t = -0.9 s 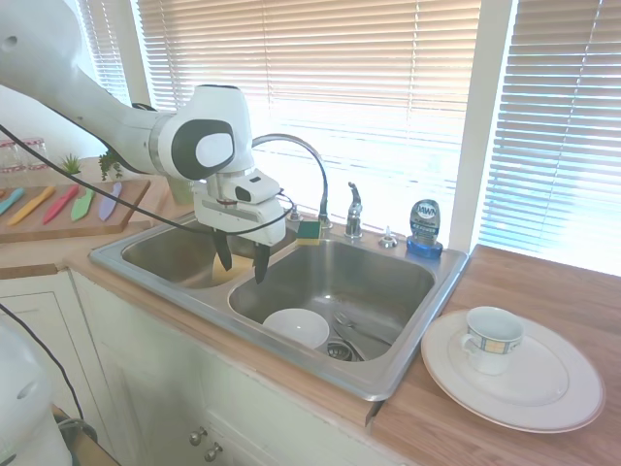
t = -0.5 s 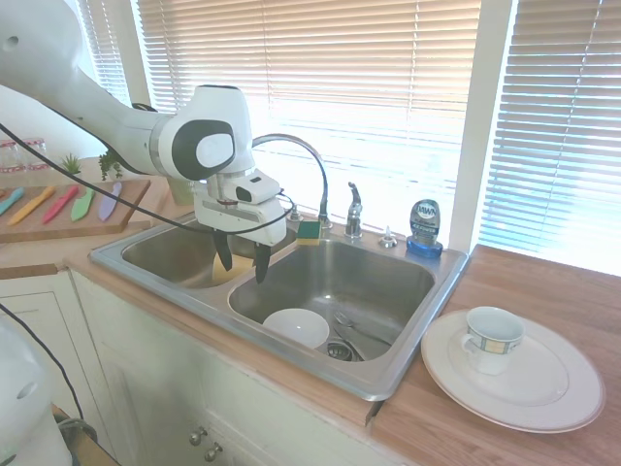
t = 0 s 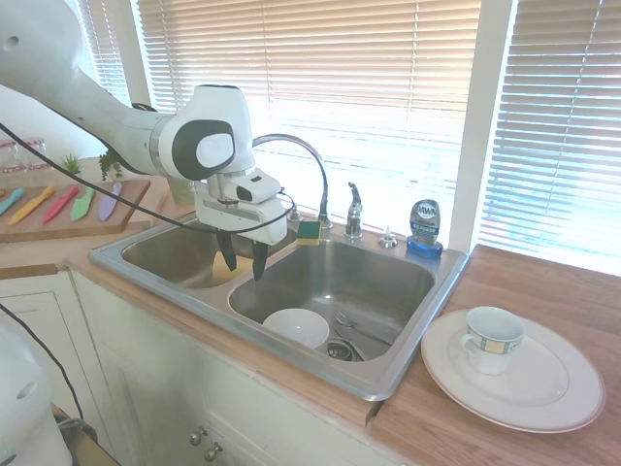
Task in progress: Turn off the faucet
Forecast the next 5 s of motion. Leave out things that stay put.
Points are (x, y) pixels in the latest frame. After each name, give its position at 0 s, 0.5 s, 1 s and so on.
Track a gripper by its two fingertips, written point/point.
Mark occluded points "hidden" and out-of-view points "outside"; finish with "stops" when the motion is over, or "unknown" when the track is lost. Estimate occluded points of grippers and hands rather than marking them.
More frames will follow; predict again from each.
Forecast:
chrome faucet lever handle: (355, 195) (355, 195) (355, 195) (355, 195) (355, 195) (355, 195) (355, 195) (353, 199) (350, 202) stops
gripper: (261, 276)/(233, 265) (256, 274)/(243, 268) (268, 255)/(266, 254) (326, 197)/(326, 197) (353, 163)/(353, 163) (363, 166)/(363, 166) (361, 179)/(361, 179) (358, 188)/(358, 188) (353, 205)/(353, 205) (350, 195)/(350, 195) (339, 194)/(339, 194)

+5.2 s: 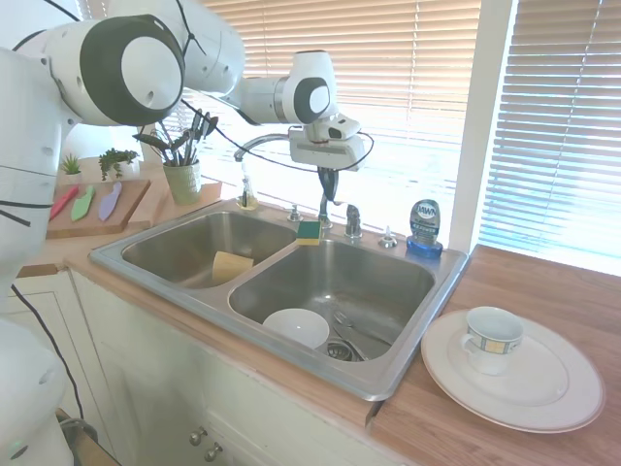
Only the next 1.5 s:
gripper: (331, 197)/(331, 197) (309, 213)/(309, 213) (281, 232)/(281, 232) (253, 252)/(253, 252)

